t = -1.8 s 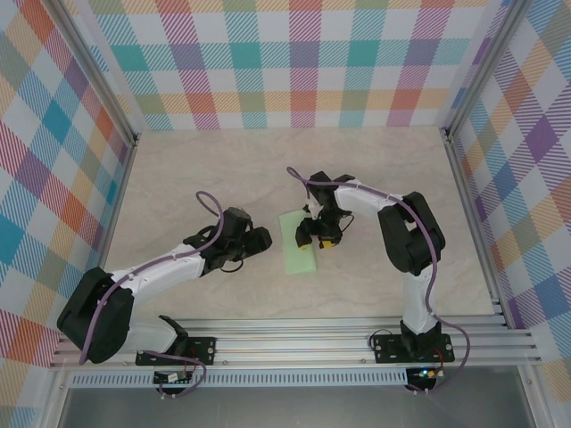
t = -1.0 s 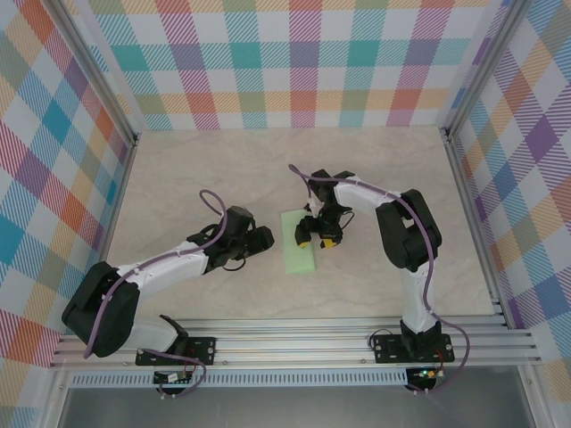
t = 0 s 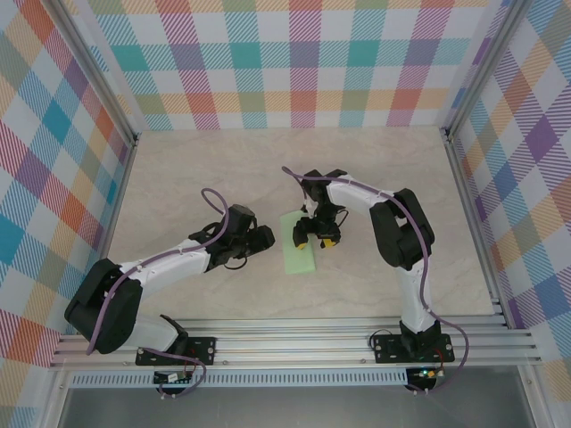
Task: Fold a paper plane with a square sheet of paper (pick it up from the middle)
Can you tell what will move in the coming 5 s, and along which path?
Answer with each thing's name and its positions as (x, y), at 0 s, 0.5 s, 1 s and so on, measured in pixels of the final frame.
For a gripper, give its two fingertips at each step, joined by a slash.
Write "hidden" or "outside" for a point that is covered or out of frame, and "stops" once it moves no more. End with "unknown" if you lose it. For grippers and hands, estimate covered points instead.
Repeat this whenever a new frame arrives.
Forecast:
robot's left gripper: (253, 244)/(269, 237) (257, 242)/(270, 236) (275, 239)/(275, 239) (285, 238)/(285, 238) stops
robot's right gripper: (302, 248)/(323, 247) (302, 248)/(324, 247) (302, 248)/(324, 247) (302, 248)/(324, 247) (302, 248)/(324, 247) (311, 229)/(328, 232) (304, 227)/(310, 229) (300, 237)/(304, 239) (305, 246)/(309, 248) (307, 246)/(311, 249) (308, 253)/(312, 255)

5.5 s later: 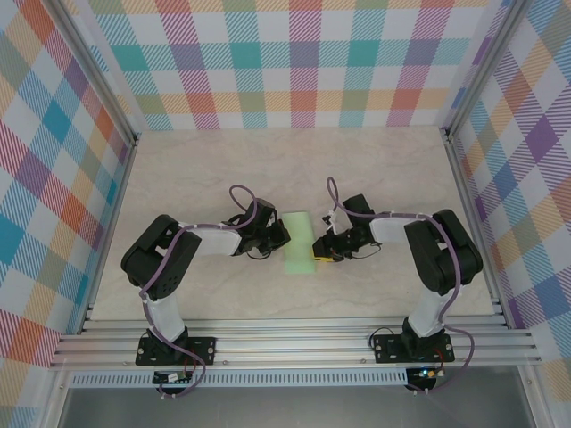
robot's right gripper: (310, 257)/(314, 258) (307, 262)/(311, 263) (307, 266)/(312, 267) (307, 269)/(311, 270) (309, 269)/(313, 269) (303, 232)/(307, 233) (306, 241)/(310, 242) (307, 236)/(311, 237) (307, 230)/(311, 231) (304, 218)/(308, 219) (306, 219)/(311, 220)

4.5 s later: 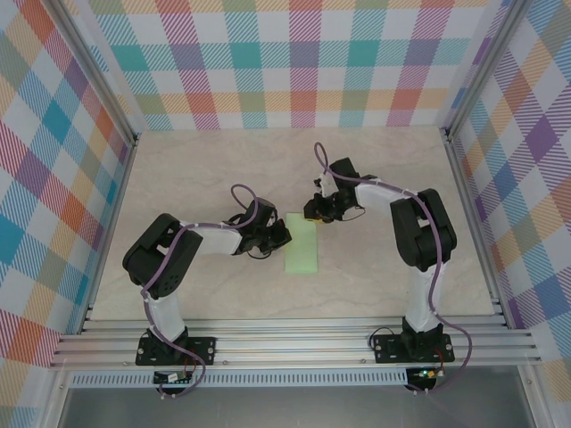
robot's right gripper: (304, 218)/(309, 219) (306, 219)/(311, 221) (309, 215)/(313, 216) (308, 213)/(313, 215) (308, 218)/(313, 221) (310, 218)/(315, 221) (308, 238)/(312, 240) (307, 250)/(312, 252) (306, 258)/(311, 260) (306, 270)/(312, 272) (308, 270)/(314, 271)

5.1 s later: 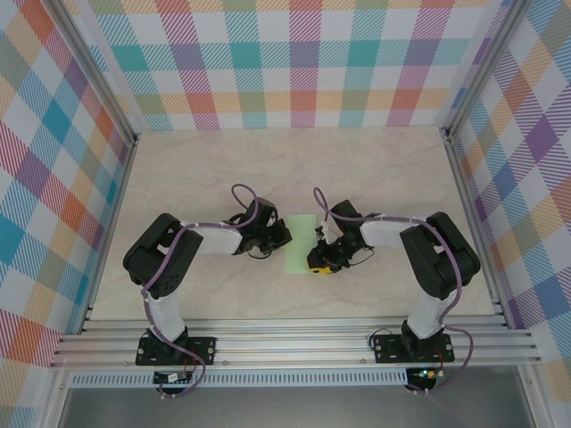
robot's right gripper: (308, 269)/(314, 271) (306, 246)/(312, 248) (308, 256)/(314, 259) (303, 223)/(309, 225) (304, 220)/(311, 223) (306, 216)/(313, 219) (309, 237)/(314, 239) (305, 260)/(311, 263) (305, 265)/(310, 267) (307, 272)/(314, 274) (313, 259)/(323, 261)

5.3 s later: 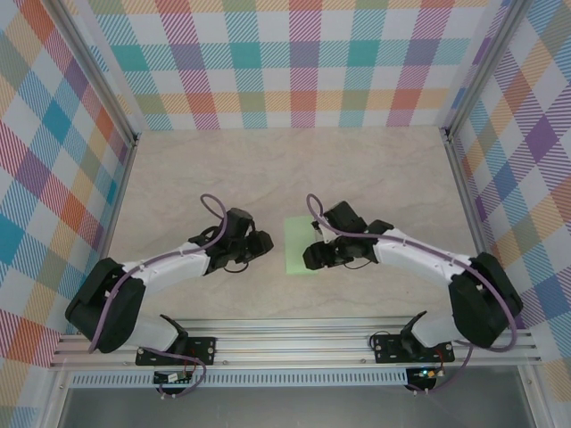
robot's left gripper: (261, 248)/(269, 243) (241, 246)/(253, 239) (227, 252)/(240, 244) (220, 257)/(233, 248) (213, 267)/(228, 259) (209, 265)/(226, 259) (209, 265)/(226, 259) (209, 265)/(227, 259) (208, 266)/(226, 260) (209, 270)/(226, 261) (214, 268)/(231, 258)
robot's right gripper: (308, 261)/(322, 258) (306, 243)/(333, 226) (299, 282)/(309, 258) (294, 277)/(299, 252) (299, 266)/(304, 251) (298, 264)/(305, 247) (296, 268)/(303, 248) (296, 265)/(303, 246) (295, 261)/(306, 242) (302, 261)/(317, 244) (295, 257)/(315, 246)

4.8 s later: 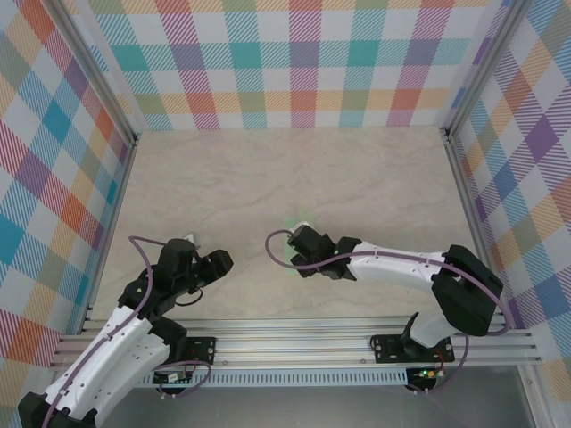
light green folded paper: (302, 243) (302, 243) (302, 243) (302, 243) (302, 243) (302, 242) (295, 216) (271, 203) (261, 226) (258, 251) (259, 249)
robot's right gripper: (301, 260)/(318, 246) (301, 264)/(322, 255) (295, 257)/(318, 249) (295, 260)/(319, 250) (305, 264)/(316, 259) (311, 256)/(313, 255) (303, 237)/(303, 237) (289, 207)/(290, 206) (275, 248)/(277, 247) (260, 260)/(263, 259) (258, 260)/(261, 260)

